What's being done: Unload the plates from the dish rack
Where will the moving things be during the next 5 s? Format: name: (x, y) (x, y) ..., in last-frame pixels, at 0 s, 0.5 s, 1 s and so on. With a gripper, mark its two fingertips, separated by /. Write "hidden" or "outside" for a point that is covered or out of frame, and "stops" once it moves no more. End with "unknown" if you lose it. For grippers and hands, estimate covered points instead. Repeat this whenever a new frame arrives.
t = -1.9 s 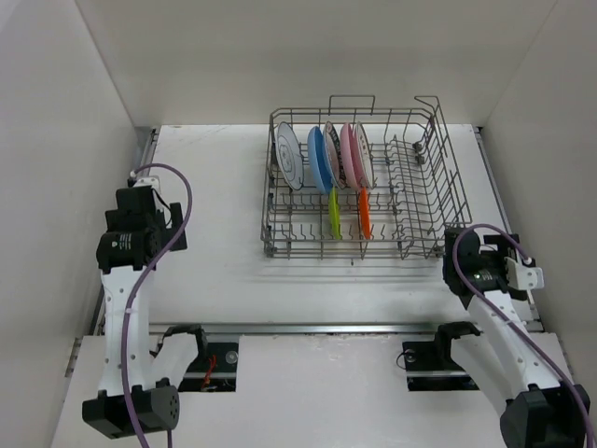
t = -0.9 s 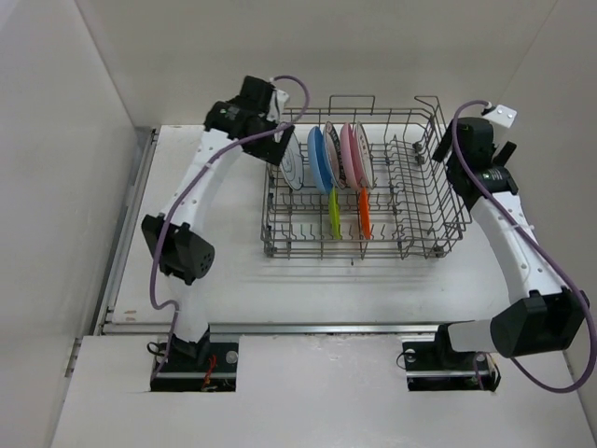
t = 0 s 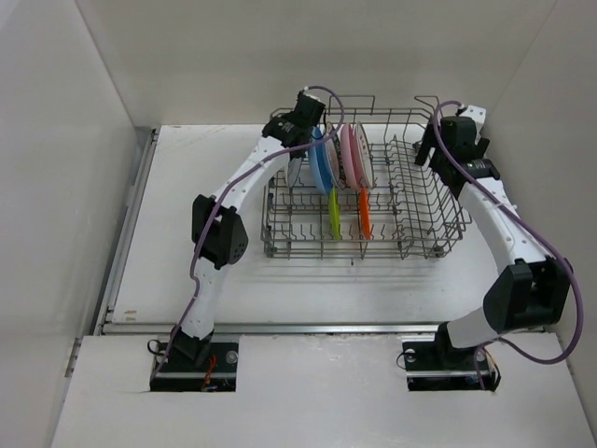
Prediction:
white plate with thin dark rim: (295, 154) (292, 148) (274, 126) (206, 130) (204, 173) (209, 187) (212, 194) stops
small lime green plate: (334, 213) (334, 213) (334, 213) (334, 213) (334, 213) (334, 213) (335, 211) (335, 203) (339, 178) (322, 220) (311, 280)
robot's left gripper: (285, 149)/(287, 150) (281, 143)/(283, 143) (259, 121)/(262, 122) (184, 123)/(186, 122) (190, 181)/(191, 180) (192, 190)/(194, 188) (191, 201)/(198, 197) (179, 211)/(200, 200) (165, 205)/(193, 194) (154, 192)/(185, 182) (154, 192)/(186, 182)
robot's right gripper: (428, 156)/(461, 165) (427, 155)/(459, 165) (430, 149)/(455, 156) (396, 158)/(418, 160) (340, 189)/(360, 184) (324, 211)/(344, 205) (330, 212)/(330, 212) (333, 207)/(334, 207) (337, 178)/(338, 177) (316, 195)/(317, 194) (305, 292)/(306, 291)

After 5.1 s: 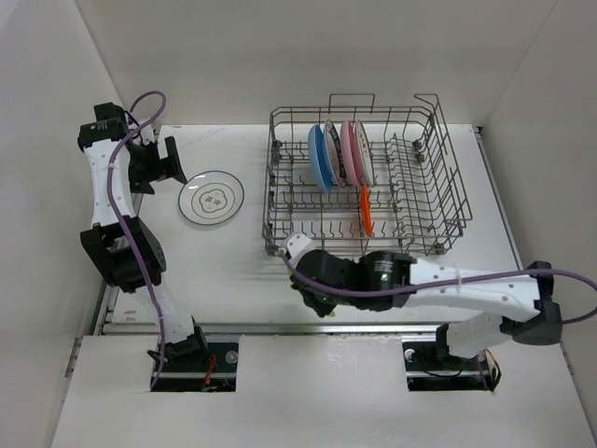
small orange plate: (366, 210) (366, 210) (366, 210) (366, 210) (366, 210) (366, 210) (389, 178) (373, 203) (321, 272) (311, 294) (308, 298)
robot's left gripper: (155, 191)/(186, 181) (157, 194)/(188, 184) (155, 193)/(187, 181) (150, 189)/(183, 176) (143, 197)/(179, 186) (145, 204)/(181, 193) (140, 196)/(177, 187) (141, 194)/(177, 184) (140, 192)/(177, 181) (140, 195)/(176, 184) (138, 188)/(175, 179)
robot's right gripper: (305, 300)/(306, 299) (296, 303)/(297, 302) (275, 315)/(295, 296) (303, 188)/(335, 186) (363, 202)/(376, 203) (362, 205)/(362, 205) (379, 171)/(380, 171) (369, 198)/(370, 198) (314, 278)/(315, 277) (296, 296)/(297, 295) (280, 304)/(299, 287)

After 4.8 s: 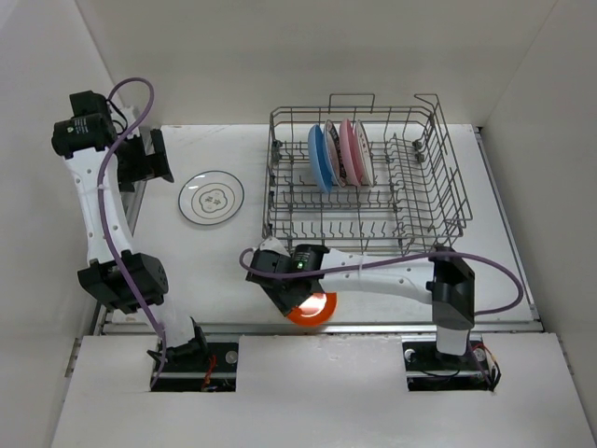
blue plate: (320, 159) (320, 159) (320, 159) (320, 159) (320, 159) (319, 156) (298, 131) (248, 161) (215, 232) (221, 265) (224, 274)
robot's left gripper: (135, 189)/(173, 179) (167, 172)/(204, 170) (275, 137)/(308, 148) (287, 132)/(320, 142) (294, 144)/(317, 150) (308, 154)/(313, 155) (291, 129)/(296, 129) (199, 119)/(206, 120) (210, 230)/(213, 233) (214, 252)/(216, 253) (203, 254)/(212, 256)
robot's right gripper: (288, 305)/(305, 291) (282, 235)/(308, 224) (388, 146)/(417, 156) (411, 146)/(439, 157) (414, 158)/(442, 169) (419, 160)/(447, 171) (415, 161)/(444, 170) (383, 167)/(410, 167) (342, 187)/(365, 180) (326, 170)/(342, 167) (317, 163)/(334, 160)

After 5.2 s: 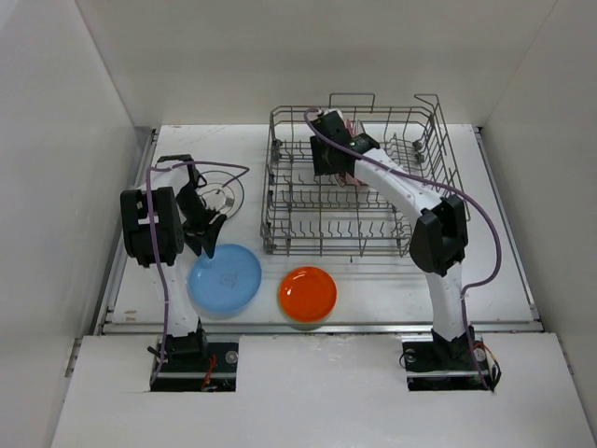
white plate with green lettered rim: (334, 153) (333, 152) (325, 129) (280, 178) (271, 203) (264, 197) (230, 180) (203, 181) (207, 197) (213, 196) (213, 196)
robot's left gripper: (202, 255)/(212, 257) (199, 251)/(211, 253) (202, 217)/(215, 220) (203, 167)/(231, 169) (229, 196)/(251, 198) (249, 197)/(251, 197) (209, 168)/(211, 168) (183, 189)/(185, 188) (178, 215)/(196, 201) (160, 201)/(188, 192) (159, 210)/(189, 200)
robot's right gripper: (320, 169)/(335, 167) (328, 169)/(330, 168) (330, 136)/(332, 135) (273, 225)/(274, 223) (275, 231)/(275, 229) (273, 233)/(278, 225) (269, 200)/(301, 180) (304, 170)/(335, 165) (320, 159)/(346, 159) (330, 157)/(352, 156) (335, 155)/(337, 155)

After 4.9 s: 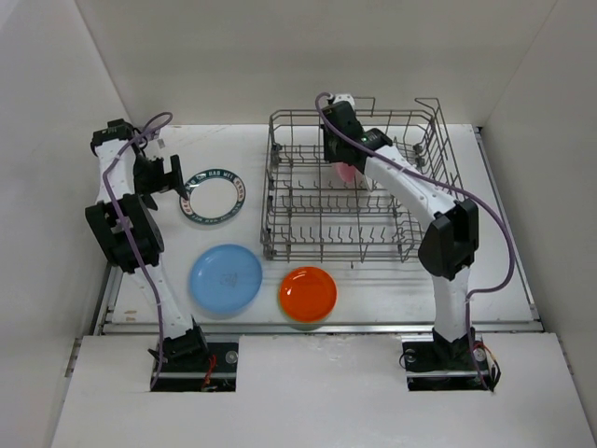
pink plate: (346, 148) (377, 121) (271, 197) (229, 246) (231, 262) (232, 268) stops
white plate with orange sunburst: (367, 158) (379, 162) (383, 162) (383, 162) (383, 162) (383, 162) (383, 162) (383, 162) (383, 162) (386, 158) (385, 127)
grey wire dish rack: (363, 185) (365, 188) (365, 188) (365, 188) (366, 188) (367, 188) (367, 188) (367, 188) (367, 188) (372, 188) (375, 189)
robot's left gripper: (159, 208)/(188, 198) (158, 208)/(187, 198) (147, 203)/(178, 193) (136, 212)/(169, 200) (135, 215)/(168, 203) (132, 214)/(165, 202) (133, 216)/(167, 203) (134, 211)/(167, 198) (133, 213)/(167, 201) stops
robot's right gripper: (333, 153)/(334, 153) (352, 117)/(353, 117) (262, 205)/(263, 204) (211, 274)/(211, 273) (209, 288)/(210, 287) (215, 307)/(220, 291) (214, 282)/(230, 256) (348, 139)/(376, 144) (390, 155)/(411, 165) (379, 167)/(380, 167) (374, 144)/(375, 144)

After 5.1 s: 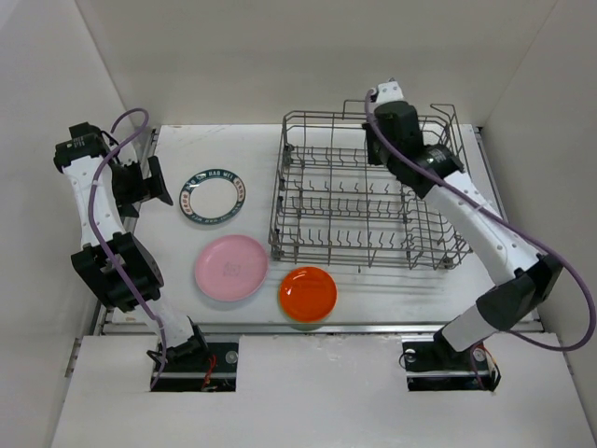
white plate with orange sunburst: (384, 121) (291, 182) (257, 215) (249, 207) (229, 187) (206, 177) (209, 194) (219, 195) stops
robot's left gripper: (139, 214)/(172, 202) (163, 176)/(192, 172) (217, 186)/(242, 188) (240, 195)/(242, 196) (199, 172)/(201, 171) (183, 170)/(185, 169) (178, 197)/(199, 191) (181, 198)/(210, 197) (134, 179)/(170, 173) (89, 199)/(129, 184) (91, 202)/(131, 187)
robot's right gripper: (371, 145)/(372, 144) (286, 227)/(287, 226) (264, 244)/(265, 243) (265, 243)/(266, 241) (265, 218)/(296, 200) (306, 187)/(343, 179) (319, 184)/(356, 179) (336, 172)/(373, 172) (425, 151)/(465, 166) (517, 172)/(557, 201) (492, 174)/(536, 194)

